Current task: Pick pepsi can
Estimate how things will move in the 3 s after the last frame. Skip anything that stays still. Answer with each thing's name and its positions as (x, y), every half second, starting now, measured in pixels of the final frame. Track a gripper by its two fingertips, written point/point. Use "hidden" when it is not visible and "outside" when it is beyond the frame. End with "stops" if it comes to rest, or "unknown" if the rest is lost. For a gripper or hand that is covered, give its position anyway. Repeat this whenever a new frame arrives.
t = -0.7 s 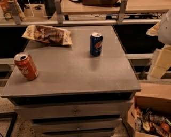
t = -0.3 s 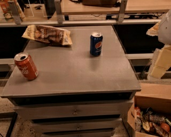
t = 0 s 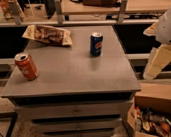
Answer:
robot gripper: (147, 78)/(145, 32) (128, 69)/(129, 29) (112, 60)/(116, 25) (101, 54)/(105, 23) (95, 52)/(100, 24) (93, 49)/(97, 29) (91, 44)/(93, 33)

